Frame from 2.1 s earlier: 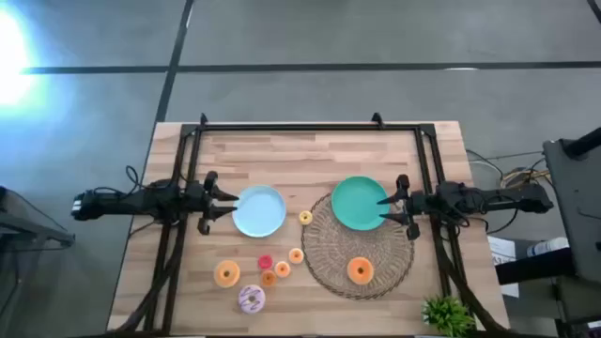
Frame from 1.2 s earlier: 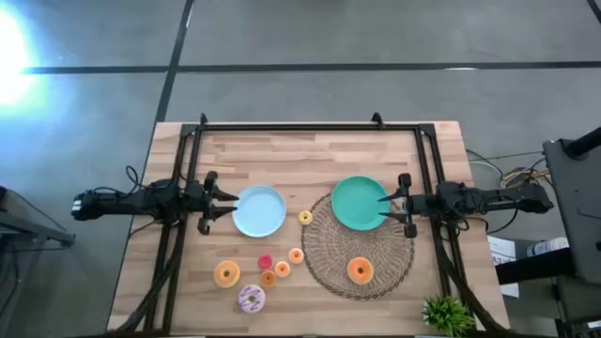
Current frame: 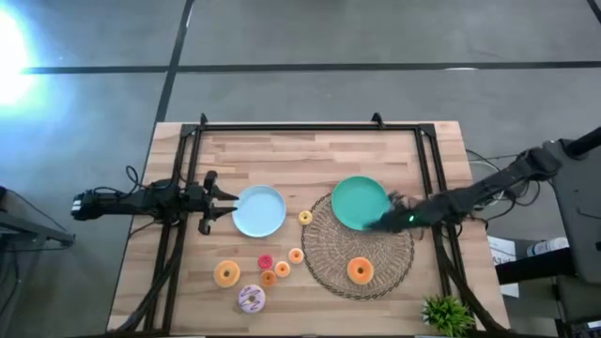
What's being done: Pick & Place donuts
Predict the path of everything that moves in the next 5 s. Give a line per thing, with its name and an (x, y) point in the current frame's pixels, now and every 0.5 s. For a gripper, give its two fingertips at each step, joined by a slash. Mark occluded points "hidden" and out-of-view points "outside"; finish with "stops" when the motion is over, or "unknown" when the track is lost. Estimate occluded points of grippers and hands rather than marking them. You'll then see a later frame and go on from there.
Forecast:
large chocolate-iced donut: (360, 270) (360, 270) (360, 270) (359, 259) (357, 240) (356, 222) (352, 207) (348, 193) (349, 177) stops
robot's left gripper: (241, 202)/(240, 209) (241, 202)/(240, 209) (241, 202)/(240, 209) (241, 202)/(240, 209) (241, 202)/(240, 209) (240, 201)/(239, 209) (231, 181)/(228, 184) (247, 174)/(248, 176) (292, 175)/(295, 179) (328, 178)/(331, 185) (342, 183)/(345, 190)
robot's right gripper: (362, 235)/(364, 235) (366, 275)/(372, 266) (361, 288)/(362, 273) (354, 289)/(358, 275) (354, 274)/(354, 274) (355, 221)/(355, 221) (353, 200)/(353, 200) (351, 188)/(351, 188) (352, 177)/(352, 177) stops

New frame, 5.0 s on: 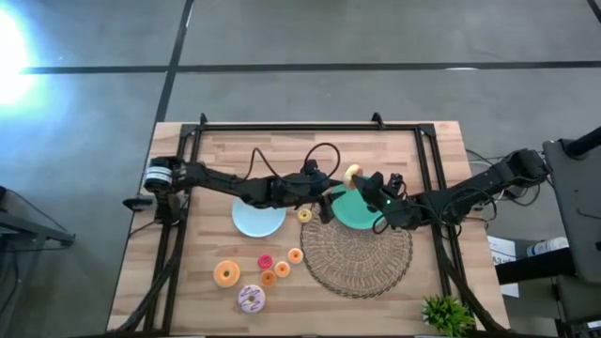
large chocolate-iced donut: (352, 177) (350, 175) (350, 176) (349, 176) (348, 176) (348, 188) (348, 201) (349, 202) (347, 207) stops
robot's left gripper: (342, 183)/(345, 190) (336, 174)/(339, 181) (332, 168)/(337, 177) (335, 173)/(341, 184) (343, 173)/(350, 184) (342, 178)/(343, 180) (342, 200)/(342, 201) (348, 201)/(348, 203) (344, 202)/(341, 211) (328, 208)/(326, 217) (276, 223)/(273, 233)
robot's right gripper: (353, 176)/(353, 176) (353, 176)/(353, 176) (353, 177)/(353, 177) (353, 176)/(353, 176) (352, 177)/(352, 177) (350, 183)/(350, 184) (373, 183)/(377, 185) (376, 182)/(381, 184) (375, 183)/(381, 184) (376, 183)/(382, 184) (372, 200)/(379, 197)

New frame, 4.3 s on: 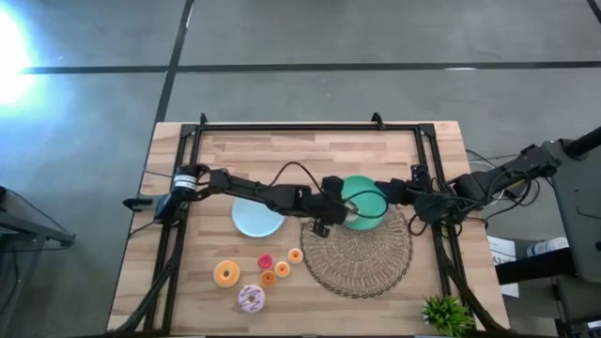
large purple striped donut: (252, 299) (252, 299) (252, 299) (252, 298) (252, 298) (252, 298) (251, 289) (286, 238) (332, 196) (357, 190) hidden
robot's left gripper: (344, 202)/(341, 211) (301, 209)/(299, 219) (242, 255)/(239, 266) (249, 290)/(246, 301) (255, 301)/(253, 314) (251, 303)/(250, 315) (251, 299)/(251, 300) (284, 242)/(284, 242) (331, 193)/(331, 193) (355, 194)/(355, 194) (346, 190)/(344, 196)
robot's right gripper: (375, 183)/(382, 184) (375, 192)/(381, 190) (367, 213)/(374, 208) (355, 222)/(362, 216) (355, 217)/(363, 207) (354, 214)/(363, 203) (355, 214)/(362, 204) (363, 197)/(369, 187) (371, 184)/(378, 176) (389, 193)/(398, 187) (390, 193)/(398, 187)

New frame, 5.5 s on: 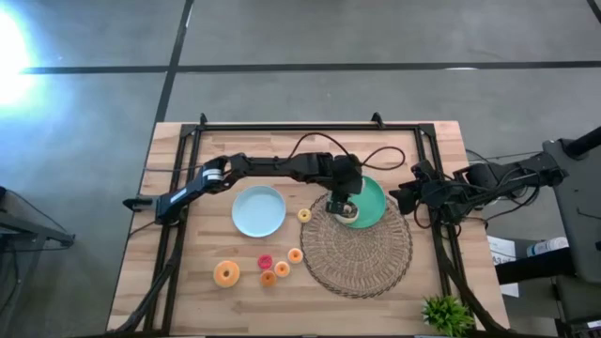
robot's left gripper: (351, 186)/(349, 194) (344, 184)/(342, 192) (347, 193)/(344, 201) (348, 192)/(346, 200) (352, 192)/(350, 201) (348, 189)/(346, 197) (345, 190)/(343, 199) (346, 192)/(345, 201) (346, 190)/(344, 198) (301, 204)/(300, 212) (245, 256)/(245, 266)
robot's right gripper: (390, 193)/(399, 187) (390, 193)/(398, 186) (376, 194)/(383, 190) (365, 192)/(366, 193) (360, 190)/(360, 190) (354, 189)/(354, 189) (361, 186)/(361, 187) (351, 192)/(351, 193) (355, 198)/(356, 198) (358, 200)/(359, 200) (357, 204)/(359, 201)

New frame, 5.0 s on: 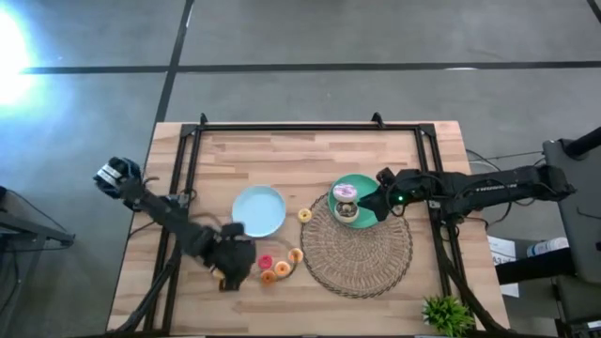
large pink-iced donut: (226, 273) (226, 273) (226, 273) (238, 263) (266, 241) (293, 230) (303, 222) (309, 215) (314, 213) (348, 202) (366, 202)
robot's left gripper: (245, 256)/(245, 266) (226, 279)/(228, 288) (227, 276)/(229, 284) (230, 277)/(230, 277) (259, 258)/(259, 258) (294, 237)/(294, 237) (307, 220)/(307, 220) (309, 218)/(309, 218) (312, 209)/(312, 213) (287, 187)/(290, 194) (277, 202)/(281, 209)
robot's right gripper: (357, 204)/(359, 201) (349, 206)/(353, 198) (346, 208)/(352, 197) (346, 208)/(351, 198) (342, 216)/(338, 201) (324, 217)/(317, 201) (318, 220)/(310, 205) (314, 218)/(309, 207) (318, 211)/(317, 210) (357, 196)/(357, 196) (368, 202)/(370, 200)

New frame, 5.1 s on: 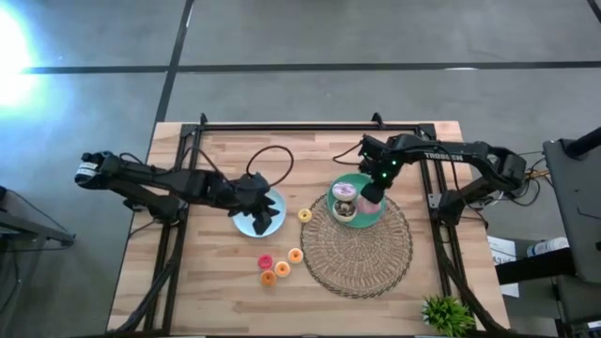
small hot-pink donut: (265, 262) (265, 262) hidden hidden hidden hidden hidden (258, 228) stops
robot's left gripper: (275, 203)/(279, 211) (264, 213)/(268, 221) (261, 253)/(261, 263) (263, 263)/(262, 271) (264, 264)/(264, 264) (257, 229)/(257, 229) (255, 225)/(256, 230) (250, 223)/(253, 232) (239, 212)/(242, 221) (236, 207)/(239, 215) (235, 206)/(239, 214)
robot's right gripper: (370, 198)/(372, 195) (372, 180)/(375, 170) (366, 196)/(367, 186) (365, 198)/(366, 188) (364, 198)/(366, 188) (359, 197)/(360, 186) (340, 220)/(337, 209) (316, 226)/(311, 216) (308, 230)/(303, 220) (306, 226)/(302, 216) (306, 224)/(303, 217)

